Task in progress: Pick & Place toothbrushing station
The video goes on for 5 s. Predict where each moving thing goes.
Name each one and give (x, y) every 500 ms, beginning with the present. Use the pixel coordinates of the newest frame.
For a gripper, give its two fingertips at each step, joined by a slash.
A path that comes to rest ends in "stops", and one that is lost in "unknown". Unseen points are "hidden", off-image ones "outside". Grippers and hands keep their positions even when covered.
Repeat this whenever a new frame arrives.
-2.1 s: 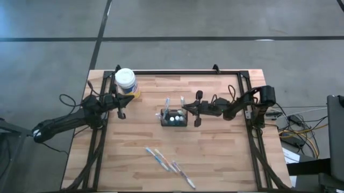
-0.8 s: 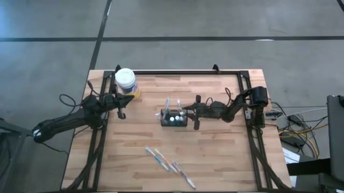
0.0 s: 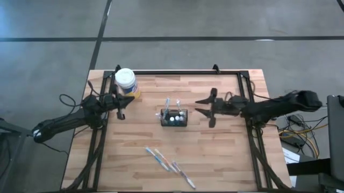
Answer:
orange and white toothbrush: (166, 161) (166, 161) (166, 161) (166, 161) (166, 161) (166, 161) (166, 161) (166, 161) (166, 161) (166, 161) (161, 171)
robot's left gripper: (135, 97)/(135, 98) (137, 104)/(137, 104) (139, 116)/(139, 116) (147, 134)/(146, 136) (148, 127)/(147, 130) (138, 117)/(138, 118) stops
robot's right gripper: (194, 108)/(195, 103) (208, 112)/(208, 112) (207, 116)/(207, 116) (196, 124)/(196, 124) (189, 139)/(189, 139) (193, 159)/(193, 159) (180, 176)/(182, 170) (182, 180)/(184, 172) (185, 178)/(188, 170) (185, 178)/(187, 171) (188, 172)/(188, 172)

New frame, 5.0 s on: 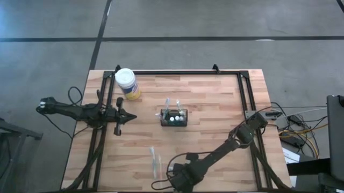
purple and white toothbrush: (184, 172) (182, 155) (182, 145) (181, 135) (179, 124) (177, 118) (176, 115) (176, 115) (175, 115) (158, 112) (141, 107)
robot's left gripper: (137, 118)/(137, 118) (137, 117)/(137, 118) (135, 114)/(135, 114) (140, 109)/(140, 110) (146, 110)/(146, 114) (160, 109)/(160, 117) (174, 111)/(173, 119) (178, 109)/(177, 118) (177, 113)/(177, 114) (164, 109)/(164, 110) (131, 98)/(131, 99)
robot's right gripper: (188, 172)/(188, 172) (187, 158)/(187, 157) (179, 146)/(179, 145) (185, 127)/(185, 127) (179, 122)/(180, 122) (175, 116)/(175, 116) (175, 115)/(175, 114) (175, 114)/(175, 114) (175, 114)/(175, 113) (180, 113)/(181, 105) (208, 105)/(209, 101)

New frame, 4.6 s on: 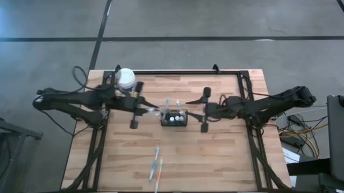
purple and white toothbrush: (154, 111) (138, 106) (121, 101) (123, 104) (126, 107) (128, 110) (144, 115) (161, 120) (163, 117) (156, 118) (152, 119)
robot's left gripper: (158, 107)/(157, 108) (128, 97)/(128, 98) (123, 99)/(123, 100) (127, 103)/(127, 104) (131, 106)/(131, 107) (131, 107)/(131, 108) (148, 115)/(148, 116) (164, 117)/(164, 118) (166, 113)/(166, 114) (151, 116)/(151, 117) (146, 116)/(146, 117)
robot's right gripper: (184, 112)/(185, 104) (213, 104)/(213, 102) (223, 106)/(223, 106) (225, 105)/(225, 105) (225, 106)/(225, 106) stops

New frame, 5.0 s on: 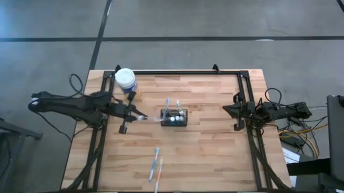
purple and white toothbrush: (152, 119) (156, 118) (159, 118) (163, 118) stops
robot's left gripper: (146, 116)/(146, 117) (145, 115)/(145, 116) (154, 115)/(154, 115) (164, 115)/(164, 116) (168, 116)/(168, 117) (167, 114)/(167, 115) (166, 112)/(165, 118) (162, 109)/(161, 116) (165, 113)/(165, 114) (164, 111)/(164, 114) (161, 104)/(160, 114)

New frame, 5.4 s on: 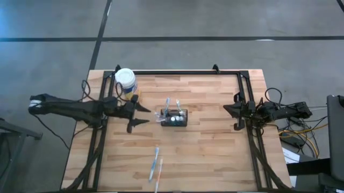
robot's left gripper: (150, 110)/(149, 119) (153, 115)/(153, 123) (158, 116)/(158, 124) (158, 119)/(158, 120) (160, 117)/(160, 117) (159, 112)/(159, 112) (159, 109)/(159, 109) (158, 108)/(158, 111) (146, 101)/(146, 108) (128, 105)/(128, 105) (133, 110)/(134, 110)

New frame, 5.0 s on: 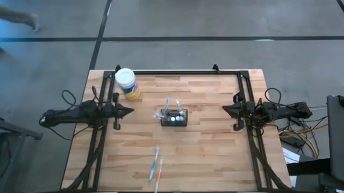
blue and white toothbrush: (154, 164) (154, 164) (154, 164) (154, 164) (154, 164) (154, 164) (154, 164) (154, 164) (151, 161) hidden (133, 118)
robot's left gripper: (133, 110)/(134, 110) (135, 112)/(135, 112) (135, 114)/(135, 114) (143, 123)/(143, 123) (154, 148)/(154, 148) (154, 156)/(156, 161) (156, 157)/(159, 162) (156, 157)/(159, 161) (155, 157)/(158, 160) (158, 157)/(158, 157) (150, 135)/(150, 135)
robot's right gripper: (223, 107)/(223, 107) (222, 108)/(222, 108) (222, 108)/(222, 108) (221, 108)/(221, 108) (222, 113)/(222, 113) (221, 115)/(221, 115) stops

